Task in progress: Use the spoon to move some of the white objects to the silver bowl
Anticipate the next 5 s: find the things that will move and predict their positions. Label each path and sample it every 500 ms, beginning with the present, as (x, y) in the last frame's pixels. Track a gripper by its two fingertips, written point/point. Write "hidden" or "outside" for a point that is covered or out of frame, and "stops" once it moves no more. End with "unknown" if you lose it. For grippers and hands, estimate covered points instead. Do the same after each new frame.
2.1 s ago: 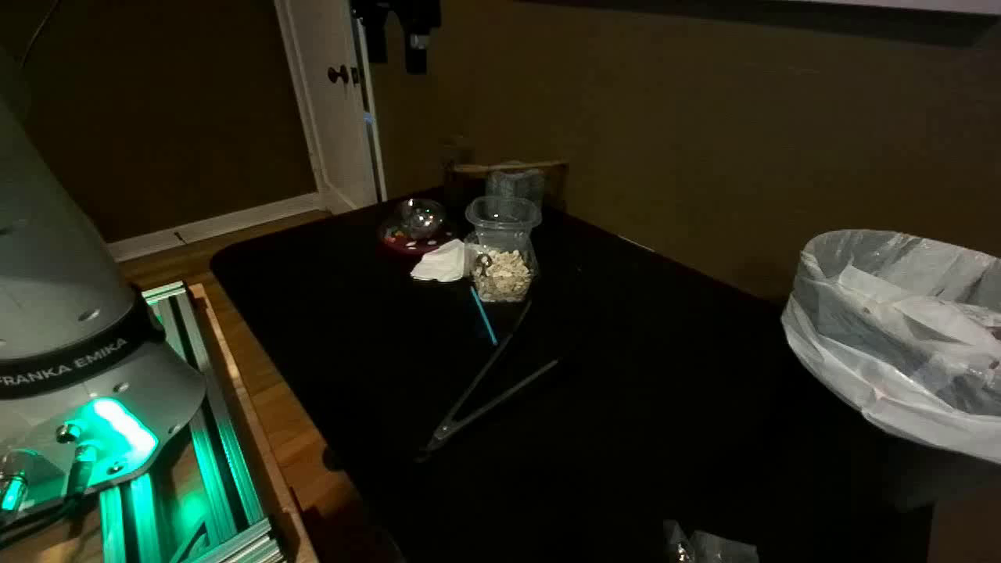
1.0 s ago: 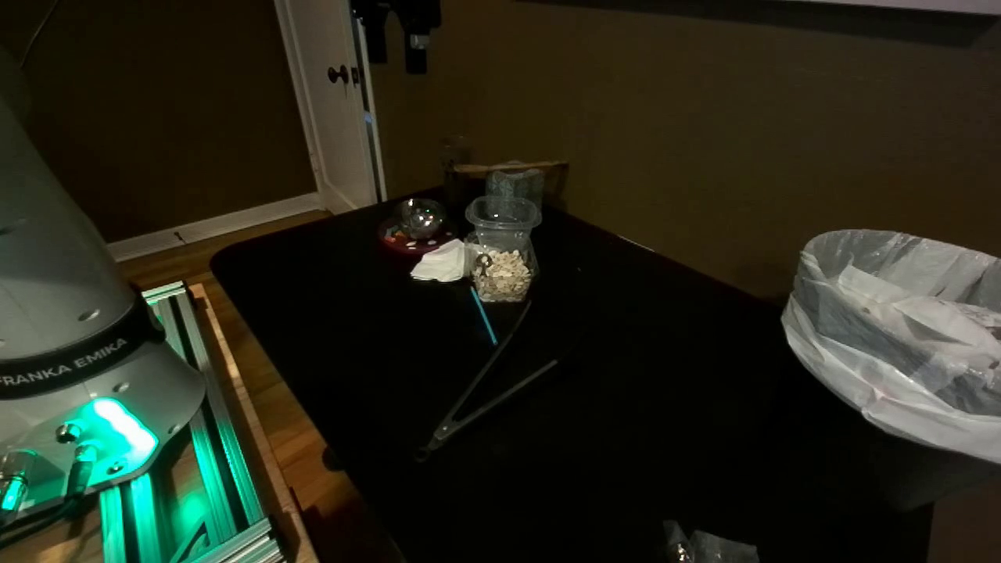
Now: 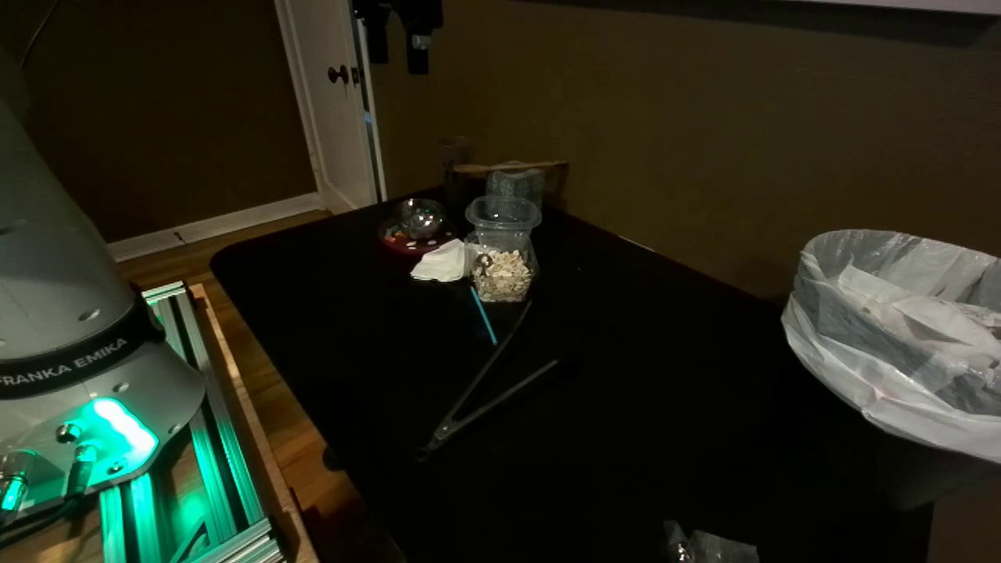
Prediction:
gripper: (420, 73)/(383, 64) (472, 91)/(422, 74) (487, 120)/(441, 89) (486, 114)/(440, 83) (513, 123)/(470, 92) (536, 197)/(501, 161) (536, 200)/(504, 162) (535, 239)/(503, 203) (532, 254)/(500, 222) (524, 261)/(491, 230) (521, 267)/(486, 238)

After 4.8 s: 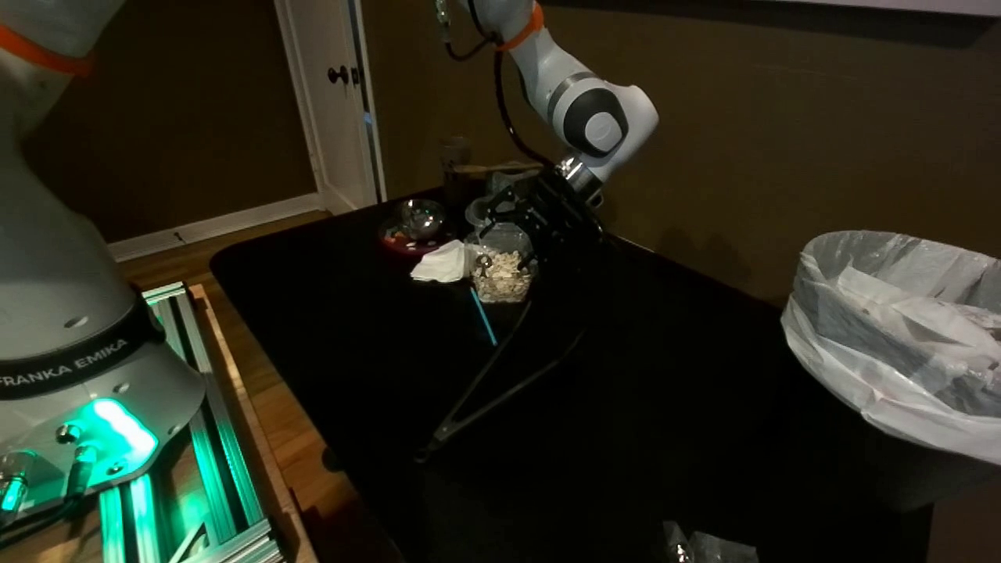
gripper: (519, 267)/(484, 238) (525, 266)/(489, 240) (523, 268)/(486, 245) (523, 268)/(487, 245) (520, 267)/(484, 243) (514, 268)/(478, 246) (515, 268)/(479, 245) (518, 272)/(482, 248) (514, 275)/(477, 249) (496, 268)/(460, 239) (510, 264)/(473, 239)

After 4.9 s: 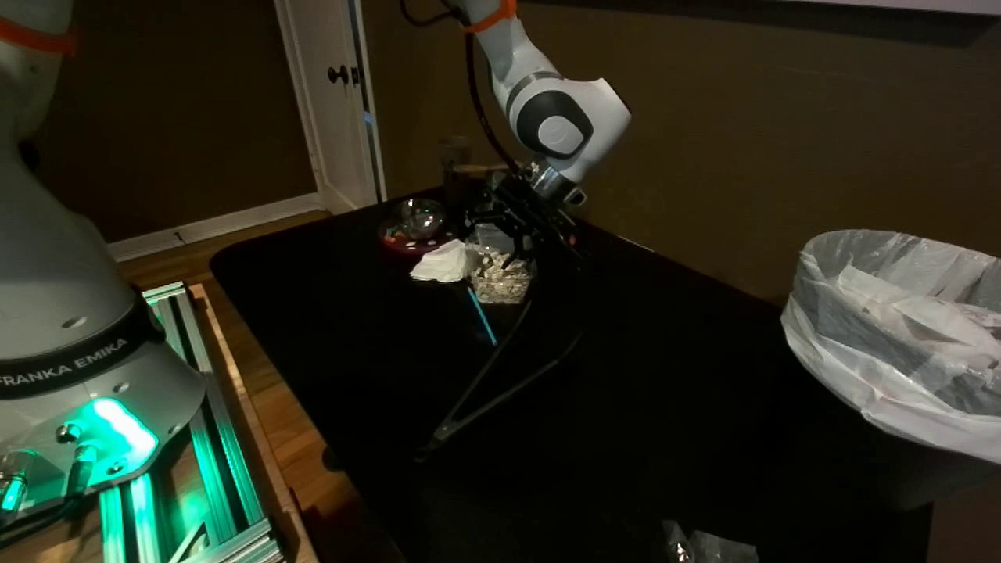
metal spoon: (485, 261) (485, 261) (485, 261) (485, 261) (485, 261) (485, 261) (486, 262) (487, 264) (487, 265) (499, 259) (508, 261)
gripper: (503, 266)/(466, 239) (512, 259)/(474, 237) (507, 262)/(470, 239) (510, 276)/(480, 256) (512, 282)/(489, 265) (504, 281)/(486, 268) (494, 280)/(476, 267) (487, 278)/(474, 268) (482, 274)/(480, 273) (498, 262)/(496, 261) (512, 266)/(510, 265)

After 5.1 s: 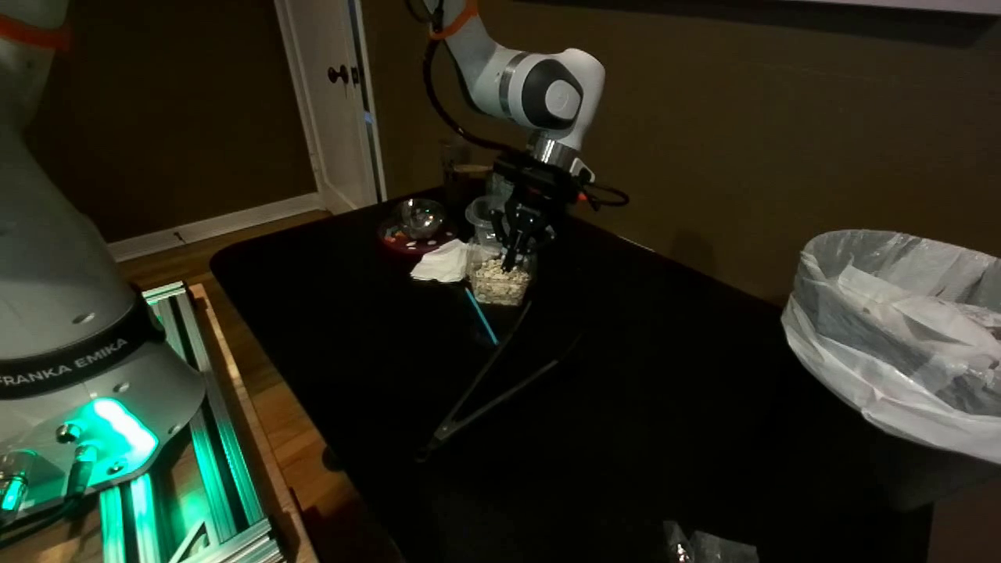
metal spoon: (510, 263) (512, 268) (513, 273) (510, 278) (509, 274) (496, 285) (495, 288) (502, 289) (517, 283) (517, 285) (507, 289)
clear container of white beans: (500, 274) (503, 279) (505, 284) (508, 288) (508, 288) (508, 288) (510, 288) (515, 289) stops
gripper: (510, 269)/(508, 269) (522, 274)/(520, 273) (517, 271)/(514, 271) (509, 268)/(506, 268) (506, 266)/(504, 267) (497, 281)/(494, 281) (493, 289)/(491, 289) (499, 290)/(498, 289) (520, 280)/(519, 279) (522, 280)/(520, 280) (510, 287)/(508, 287)

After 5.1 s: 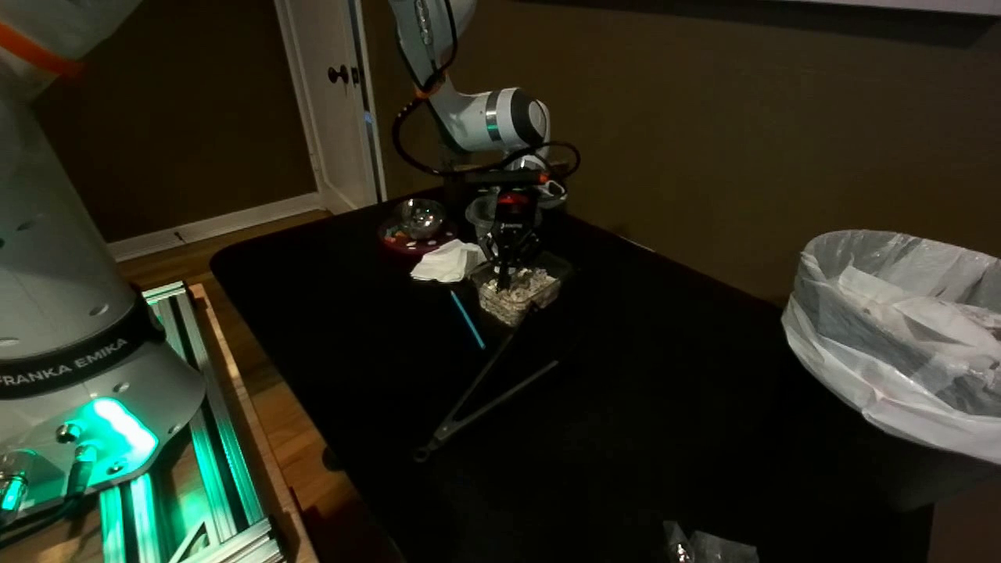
metal spoon: (505, 289) (496, 288) (487, 286) (477, 284) (468, 281) (469, 280) (470, 278) (470, 274) (468, 267) (468, 255) (477, 213)
clear container of white beans: (519, 289) (513, 289) (505, 290) (495, 290) (486, 291) stops
gripper: (508, 287)/(506, 287) (499, 289)/(497, 289) (488, 290)/(487, 290) (473, 288)/(472, 287) (461, 279)/(460, 277) (456, 280)/(455, 278) (464, 279)/(463, 277) (460, 276)/(459, 274) (456, 276)/(455, 274) (463, 257)/(463, 255) (472, 225)/(472, 223)

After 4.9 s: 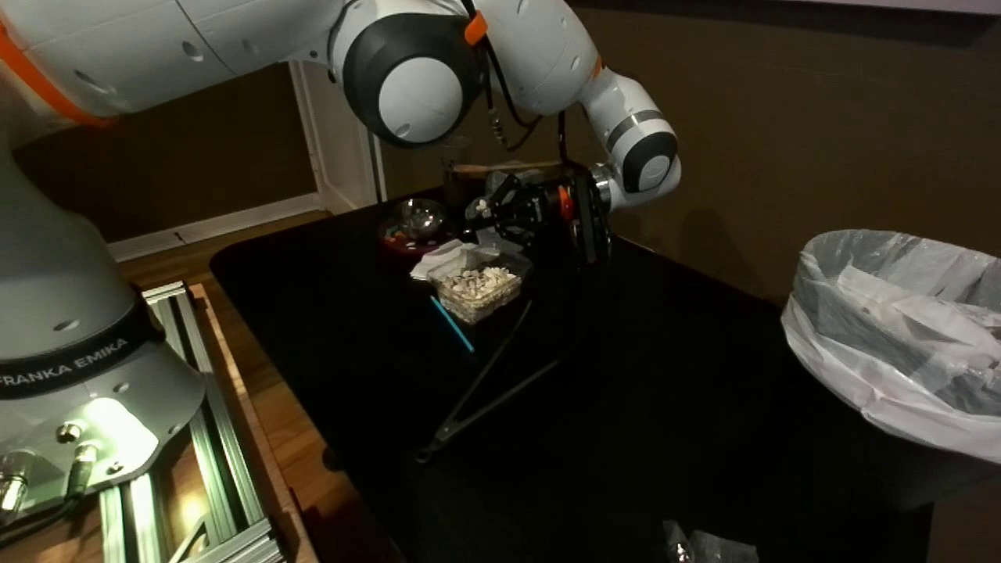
metal spoon: (477, 214) (477, 207) (473, 207) (466, 204) (434, 187) (392, 189) (373, 189) (362, 184) (363, 180) (370, 179) (381, 181)
gripper: (472, 229)/(471, 227) (466, 224)/(465, 222) (463, 224)/(463, 222) (451, 221)/(450, 218) (422, 202)/(421, 200) (383, 200)/(382, 198) (360, 199)/(359, 197) (354, 190)/(353, 188) (347, 191)/(346, 189) (355, 187)/(354, 185) (369, 186)/(368, 185)

